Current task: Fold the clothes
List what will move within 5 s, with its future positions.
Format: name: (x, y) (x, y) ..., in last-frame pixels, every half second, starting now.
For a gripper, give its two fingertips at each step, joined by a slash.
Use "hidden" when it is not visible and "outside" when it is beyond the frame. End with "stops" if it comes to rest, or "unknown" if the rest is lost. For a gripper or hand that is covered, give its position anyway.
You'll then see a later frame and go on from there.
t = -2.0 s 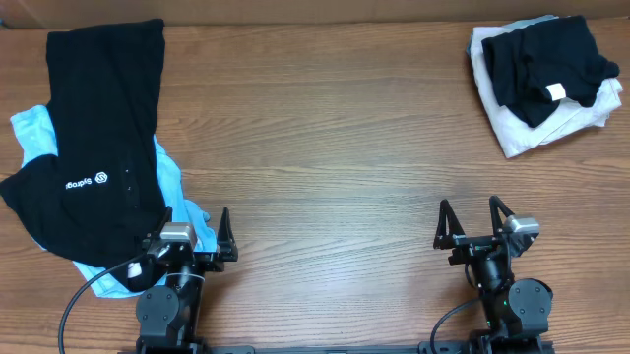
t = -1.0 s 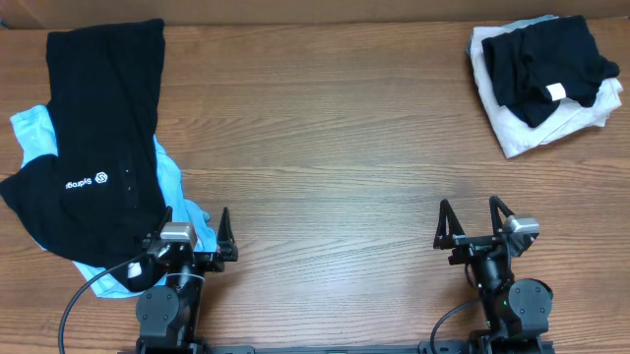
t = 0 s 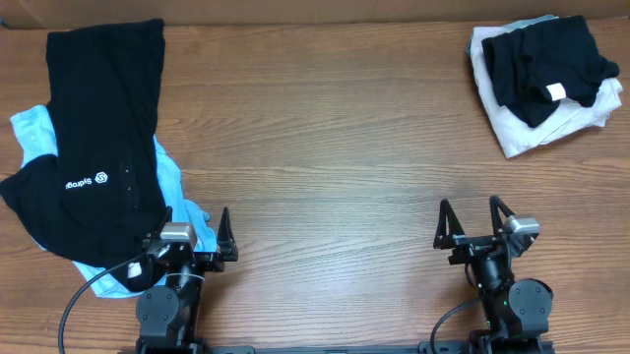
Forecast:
black T-shirt: (96, 157) (96, 157) (96, 157) (96, 157) (96, 157) (96, 157) (96, 157) (99, 149) (107, 122) (114, 96) (177, 67)
robot's left gripper: (173, 208)/(225, 208) (168, 203)/(223, 205) (137, 182)/(204, 187) (149, 141)/(213, 147) (161, 139)/(215, 141) (125, 177)/(168, 168) (149, 185)/(163, 182) (149, 181)/(151, 181) (146, 169)/(146, 169) (98, 66)/(99, 66) outside
robot's right gripper: (444, 202)/(490, 198) (446, 199)/(496, 188) (478, 186)/(545, 168) (460, 129)/(520, 124) (421, 125)/(468, 125) (418, 127)/(460, 129) (418, 129)/(457, 131) (418, 128)/(457, 131) (419, 128)/(456, 130) (415, 128)/(452, 130) (407, 122)/(439, 123)

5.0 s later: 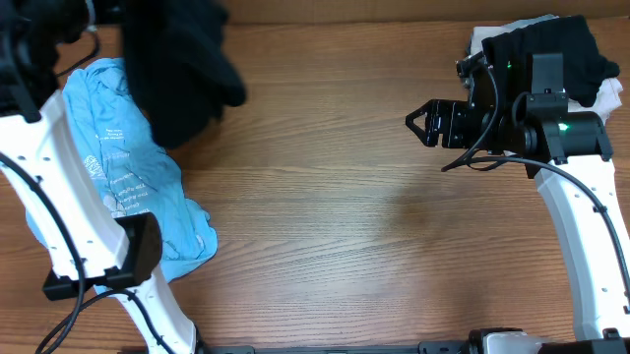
black T-shirt: (177, 67) (328, 73) (283, 120) (298, 125) (339, 144) (323, 164) (314, 168) stops
robot's left gripper: outside outside (273, 46)/(274, 46) (306, 66)/(306, 66) (348, 86)/(348, 86) (252, 92)/(283, 105) (253, 101)/(298, 123) (268, 160)/(298, 178) (271, 170)/(294, 178) (267, 169)/(282, 173) (279, 140)/(279, 140)
robot's right gripper: (407, 122)/(439, 123) (411, 120)/(442, 121) (433, 119)/(464, 124) (437, 125)/(469, 132) (443, 126)/(475, 132) stops

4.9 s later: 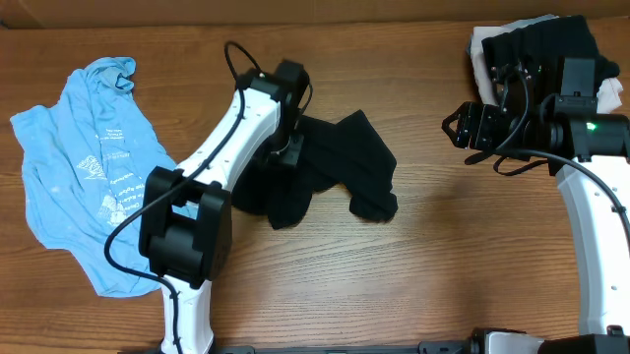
black T-shirt: (311, 170) (307, 151) (307, 151) (307, 151) (307, 151) (308, 152) (321, 129) (343, 98) (335, 169) (332, 184) (334, 143)
robot's left gripper: (276, 161)/(276, 161) (281, 61)/(281, 61) (280, 59)/(281, 59) (280, 60)/(280, 60) (280, 61)/(280, 61) (279, 62)/(280, 62) (248, 54)/(249, 54) (132, 44)/(133, 44) (48, 125)/(48, 125) (166, 59)/(167, 59) (230, 63)/(230, 63)
robot's right gripper: (444, 127)/(477, 133) (407, 141)/(439, 142) (364, 186)/(392, 183) (362, 186)/(391, 184) (362, 189)/(393, 186) (370, 197)/(381, 197) (426, 139)/(426, 139) (547, 84)/(547, 84) (599, 153)/(599, 153) (506, 117)/(506, 117) (456, 100)/(456, 100)

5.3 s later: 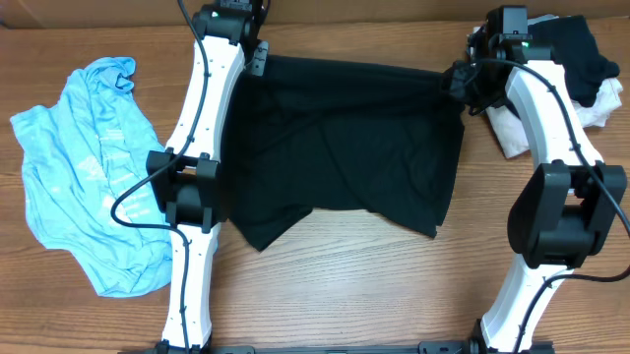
black T-shirt: (333, 144) (333, 149) (333, 149) (333, 149) (339, 135) (335, 93) (321, 173) (314, 203) (313, 140) (311, 151) (310, 157)
robot's left gripper: (231, 61)/(244, 65) (220, 69)/(264, 79) (254, 67)/(290, 82) (275, 86)/(282, 89) (261, 49)/(261, 49) outside outside outside (166, 43)/(166, 43) (200, 74)/(201, 74) (199, 91)/(214, 95)
robot's right gripper: (455, 95)/(455, 95) (469, 95)/(472, 96) (469, 96)/(472, 97) (469, 97)/(472, 98) (476, 94)/(476, 94) (547, 43)/(547, 43) (627, 133)/(627, 133) (551, 115)/(551, 115) (459, 97)/(459, 97) (442, 111)/(444, 112) (439, 131)/(448, 134)

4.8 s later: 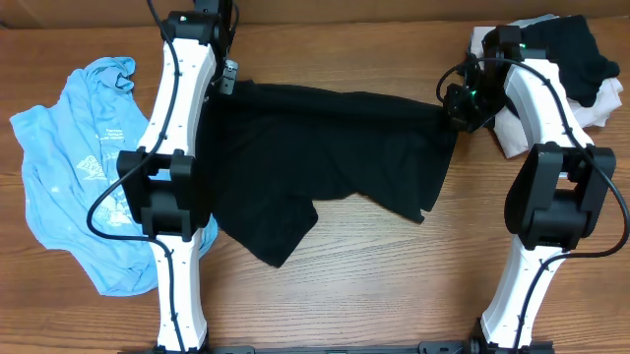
black T-shirt: (310, 157) (310, 157) (310, 157) (310, 157) (310, 157) (310, 157) (310, 156) (317, 150) (325, 145) (326, 147) (326, 153)
robot's left gripper: (206, 88)/(206, 88) (192, 98)/(219, 104) (128, 46)/(191, 50) (175, 121)/(229, 121) (257, 215)/(298, 221) (260, 255)/(295, 260) (265, 257)/(265, 257) (247, 207)/(248, 207) (240, 174)/(240, 174) (234, 169)/(234, 169) (213, 164)/(213, 164)
robot's right gripper: (442, 126)/(444, 127) (438, 134)/(449, 138) (473, 112)/(496, 117) (497, 162)/(522, 170) (457, 188)/(476, 197) (454, 187)/(473, 196) (453, 187)/(472, 196) (415, 203)/(433, 210) (411, 213)/(424, 219) (415, 234)/(415, 234) (434, 217)/(434, 217)

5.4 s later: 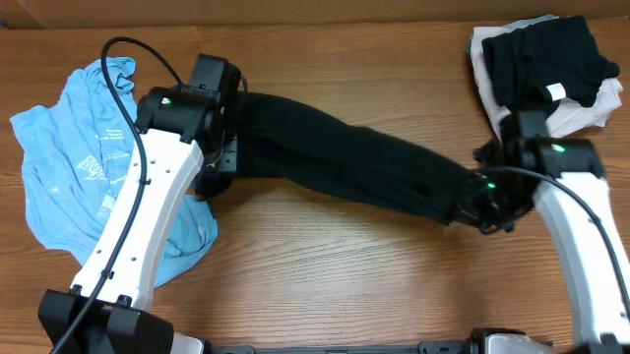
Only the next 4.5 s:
black T-shirt: (325, 157) (329, 169) (329, 173) (326, 173) (325, 173) (320, 171) (346, 169) (382, 170) (362, 169) (354, 168)
robot's left gripper: (201, 162)/(201, 162) (203, 139)/(203, 139) (221, 114)/(222, 115) (208, 102)/(254, 110) (196, 80)/(249, 90) (201, 70)/(255, 79) (180, 63)/(236, 69) (168, 69)/(224, 74) (177, 72)/(232, 76) (206, 106)/(255, 111)
robot's right gripper: (451, 217)/(451, 217) (452, 236)/(453, 236) (444, 230)/(444, 230) (422, 212)/(460, 236) (424, 218)/(460, 245) (425, 222)/(429, 226) (481, 196)/(482, 196) (491, 164)/(491, 165) (403, 152)/(414, 155) (387, 130)/(424, 141)

